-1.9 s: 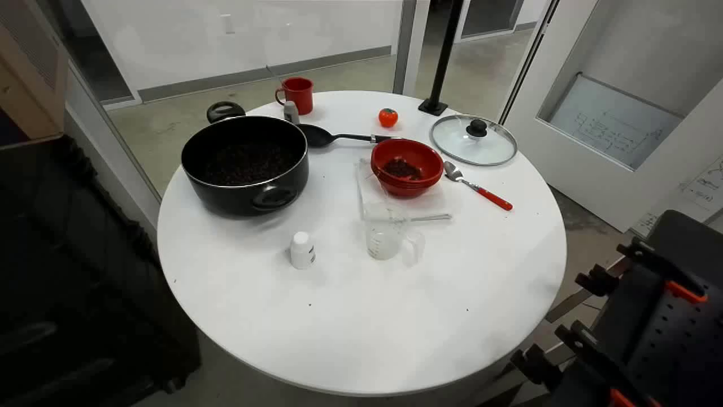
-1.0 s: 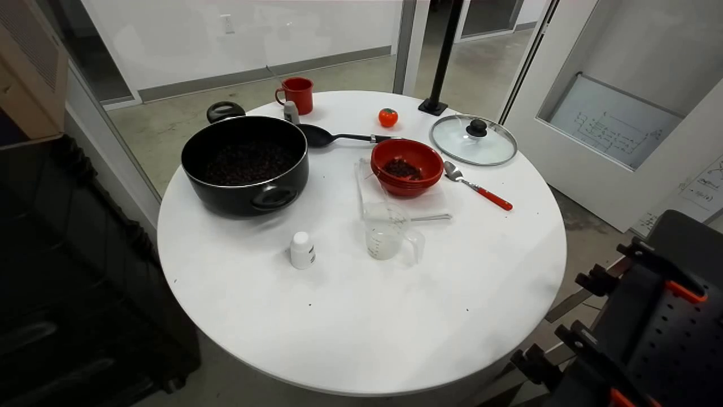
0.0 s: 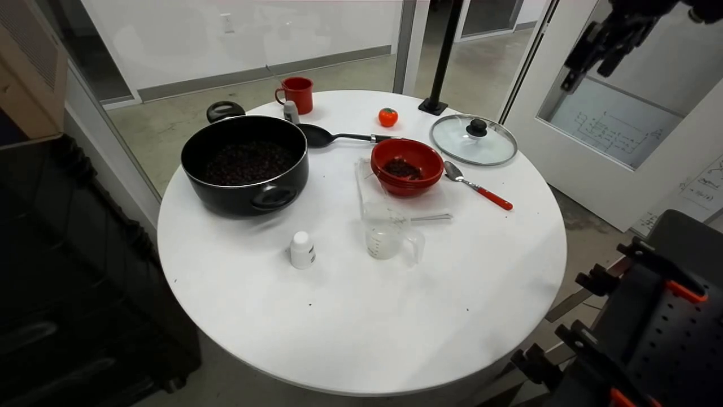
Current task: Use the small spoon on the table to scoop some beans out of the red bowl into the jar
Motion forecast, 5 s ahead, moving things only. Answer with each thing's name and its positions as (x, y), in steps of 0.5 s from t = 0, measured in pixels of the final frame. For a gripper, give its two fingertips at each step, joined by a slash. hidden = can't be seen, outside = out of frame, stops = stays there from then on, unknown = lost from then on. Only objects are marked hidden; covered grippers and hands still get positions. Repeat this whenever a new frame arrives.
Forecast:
gripper: (600, 73)/(566, 90) (569, 132)/(547, 154) (554, 159)/(539, 183) (539, 170)/(522, 191) (515, 168)/(497, 187) (515, 183)/(497, 203) (513, 195)/(499, 211) (505, 200)/(500, 205) (505, 199)/(494, 210) (502, 203)/(498, 207) (504, 200)/(500, 203)

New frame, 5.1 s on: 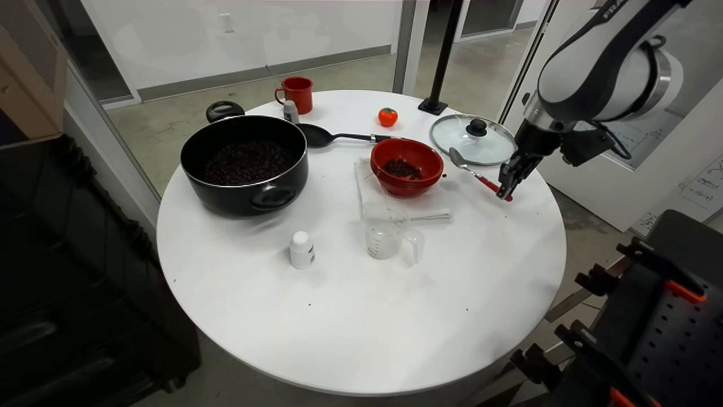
small spoon with red handle: (480, 175) (498, 136) (503, 110) (503, 103) (500, 112) (489, 119) (479, 126) (470, 132) (462, 137) (456, 141) (452, 144)
gripper: (505, 196)/(501, 198) (525, 157)/(520, 159) (532, 126)/(527, 128) (544, 113)/(540, 116) (541, 118)/(538, 123) (522, 114)/(518, 120) (512, 118)/(508, 124) (507, 140)/(503, 146) (498, 140)/(495, 148) (491, 132)/(489, 140) (482, 142)/(481, 151)

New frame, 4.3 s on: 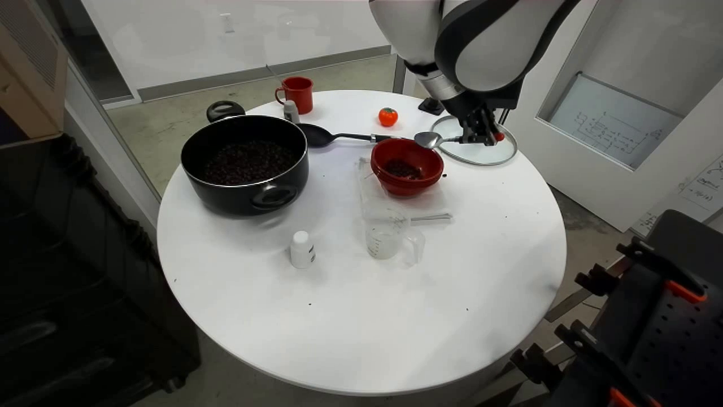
small spoon with red handle: (458, 139) (454, 142) (451, 145) (447, 148) (447, 150) (447, 152) (448, 154) (452, 155) (455, 156) (448, 154) (443, 152)
gripper: (493, 133)/(491, 141) (488, 137)/(486, 145) (479, 146)/(478, 154) (481, 142)/(480, 151) (485, 154)/(484, 163) (484, 154)/(484, 163) (478, 149)/(476, 158) (479, 150)/(477, 158) (489, 155)/(487, 163) (479, 154)/(478, 162) (473, 148)/(471, 157)

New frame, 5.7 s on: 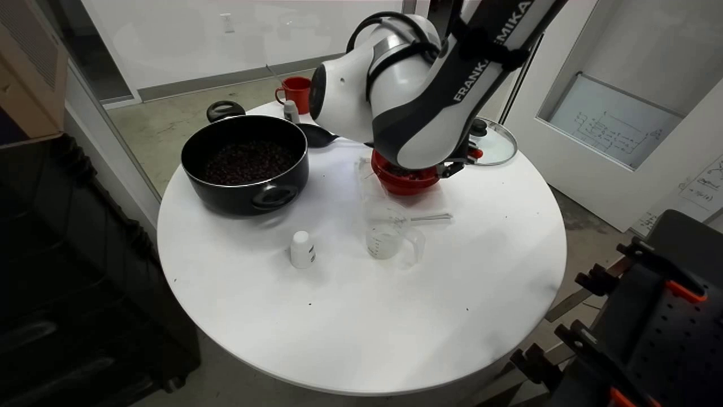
small spoon with red handle: (437, 158) (432, 164) (431, 168) (433, 179) (434, 186) (431, 186) (424, 183) (423, 180) (423, 176) (423, 166) (431, 146)
spoonful of dark beans: (401, 171) hidden hidden hidden (398, 176) (396, 175) (393, 173) (392, 172) (391, 170) (391, 161) (397, 139)
gripper: (473, 149)/(472, 158) (466, 154)/(465, 163) (465, 159)/(465, 168) (468, 173)/(468, 181) (470, 183)/(469, 191) (467, 185)/(465, 191) (460, 185)/(457, 190) (460, 184)/(456, 189) (461, 180)/(457, 185) (461, 170)/(457, 175) (470, 151)/(466, 156)

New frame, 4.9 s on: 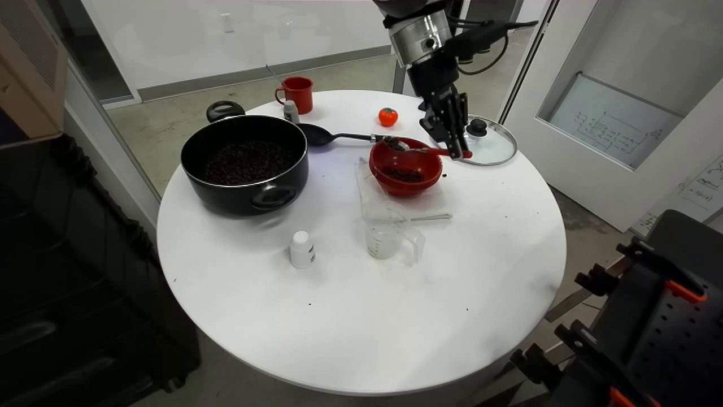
small spoon with red handle: (427, 149) (443, 136) (451, 132) (455, 136) (452, 157) (449, 178) (447, 201) (441, 211) stops
spoonful of dark beans: (393, 142) (409, 129) (415, 123) (418, 127) (413, 150) (408, 173) (404, 199) (398, 207) stops
gripper: (465, 154)/(461, 159) (481, 143)/(477, 147) (492, 130)/(488, 134) (500, 145)/(496, 150) (500, 164)/(497, 170) (497, 177)/(496, 184) (493, 198)/(493, 206) (488, 210)/(488, 219) stops

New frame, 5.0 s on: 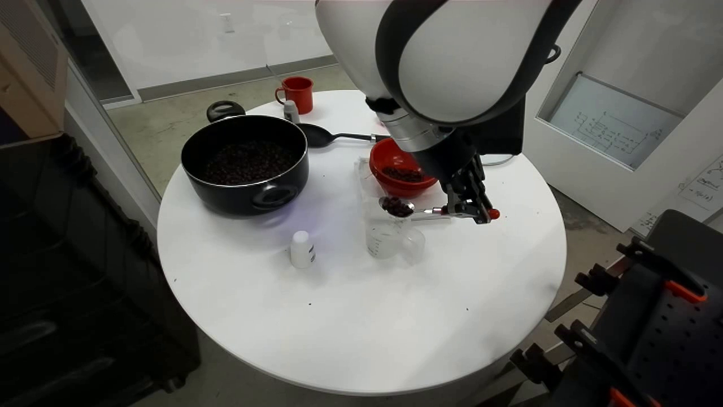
small spoon with red handle: (437, 210) (439, 210) (440, 209) (441, 207) (443, 205) (443, 201) (443, 197) (443, 194) (444, 192) stops
spoonful of dark beans: (395, 207) (396, 206) (397, 205) (399, 203) (401, 201) (400, 199) (399, 198) (398, 201) (397, 207) (393, 220) (386, 237)
gripper: (485, 209)/(483, 219) (485, 209)/(483, 219) (486, 208)/(485, 217) (485, 208)/(483, 217) (488, 205)/(486, 215) (490, 196)/(488, 207) (489, 192)/(488, 204) (494, 188)/(493, 201) (493, 185)/(491, 197) stops

